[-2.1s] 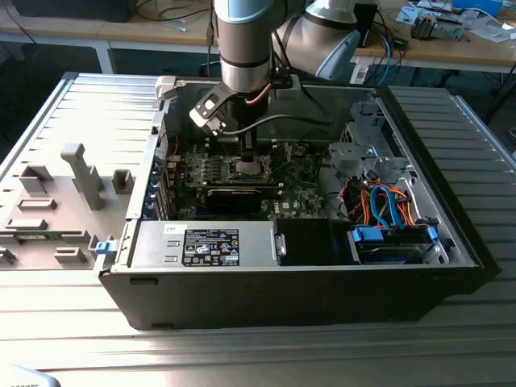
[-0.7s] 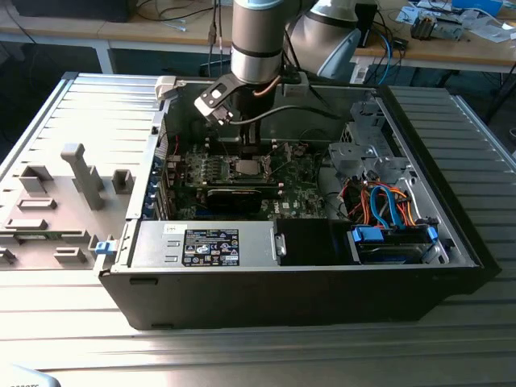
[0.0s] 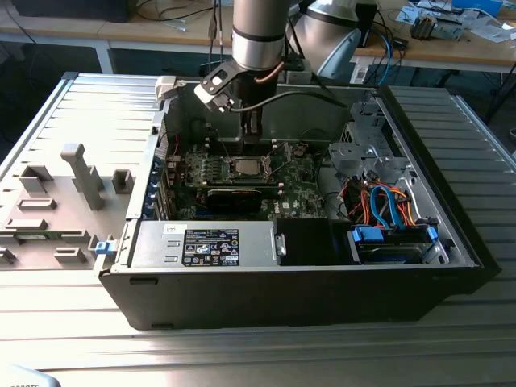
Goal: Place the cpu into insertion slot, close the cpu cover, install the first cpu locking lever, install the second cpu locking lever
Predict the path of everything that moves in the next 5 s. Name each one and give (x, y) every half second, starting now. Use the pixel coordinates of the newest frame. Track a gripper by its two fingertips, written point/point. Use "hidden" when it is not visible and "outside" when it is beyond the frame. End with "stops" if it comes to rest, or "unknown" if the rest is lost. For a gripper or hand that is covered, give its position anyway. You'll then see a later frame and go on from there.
gripper: (247, 151)/(247, 151) (248, 145)/(248, 145) (248, 141)/(248, 141) (248, 138)/(248, 138) (248, 137)/(248, 137) (248, 137)/(248, 137) (249, 137)/(249, 137) (252, 137)/(252, 137) (260, 138)/(260, 138) (263, 140)/(263, 139) (265, 140)/(265, 140)

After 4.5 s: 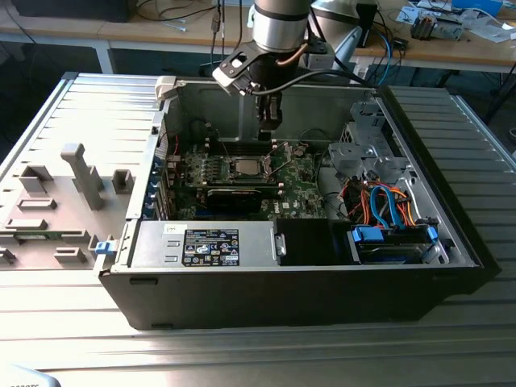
gripper: (263, 140)/(263, 139) (265, 140)/(265, 140) (266, 140)/(266, 140) (267, 140)/(267, 140) (269, 140)/(269, 140) (271, 140)/(271, 140) (274, 141)/(274, 140) (276, 141)/(276, 141) (278, 141)/(278, 141) (282, 142)/(282, 141) (286, 142)/(286, 142)

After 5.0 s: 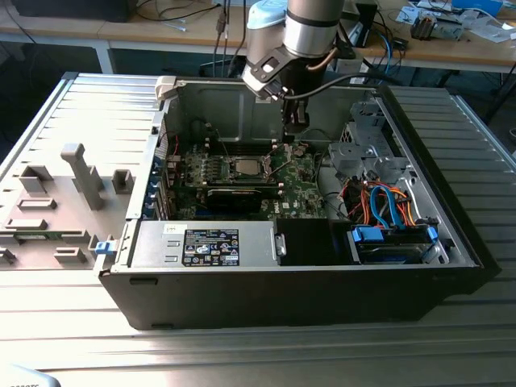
gripper: (286, 142)/(286, 142) (290, 143)/(290, 143) (294, 144)/(294, 144) (299, 146)/(299, 146) (301, 148)/(301, 148) (302, 150)/(301, 150) (301, 151)/(301, 151) (299, 151)/(299, 151) (296, 151)/(296, 151) (292, 151)/(292, 151) (289, 151)/(288, 151)

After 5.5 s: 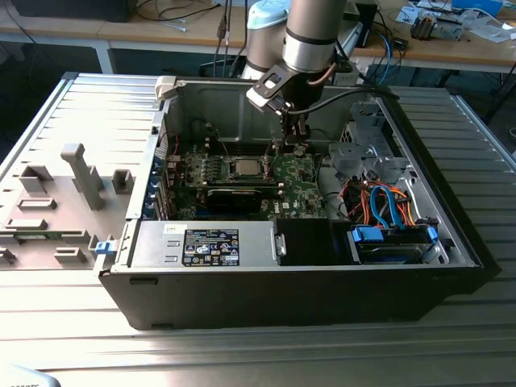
metal CPU cover: (271, 156) (270, 155) (265, 156) (253, 163) (248, 166) stops
wire CPU locking lever: (272, 164) (270, 163) (266, 164) (255, 169) (250, 172) stops
gripper: (286, 151)/(286, 151) (284, 151)/(284, 151) (280, 151)/(279, 151) (275, 151)/(275, 151) (272, 151)/(272, 151) (272, 151)/(272, 151) (271, 151)/(271, 151) (269, 152)/(269, 152) (261, 153)/(261, 153) (253, 156)/(253, 156) (249, 159)/(249, 159)

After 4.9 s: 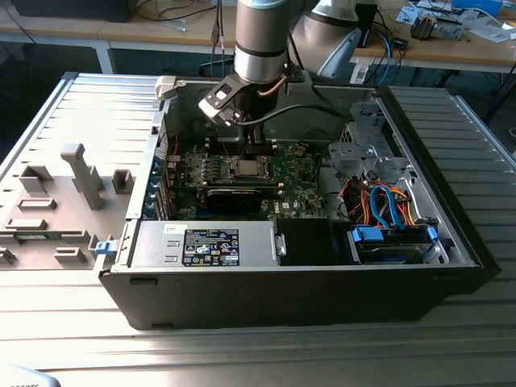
gripper: (249, 158)/(249, 158) (246, 161)/(246, 161) (242, 164)/(242, 164) (241, 166)/(241, 165) stops

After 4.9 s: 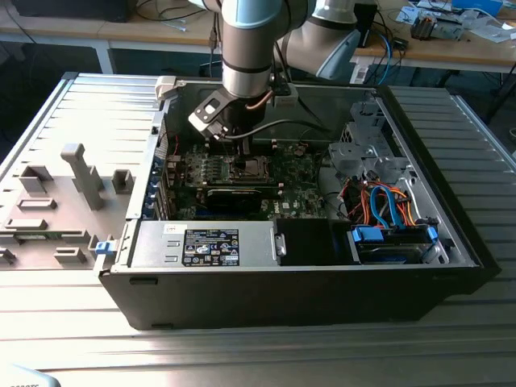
gripper: (240, 167)/(239, 167) (239, 168)/(239, 168) (239, 170)/(239, 169) (242, 168)/(242, 167) (248, 167)/(248, 167) (250, 164)/(250, 164) (253, 162)/(253, 162) (255, 159)/(255, 158) (255, 154)/(255, 154) stops

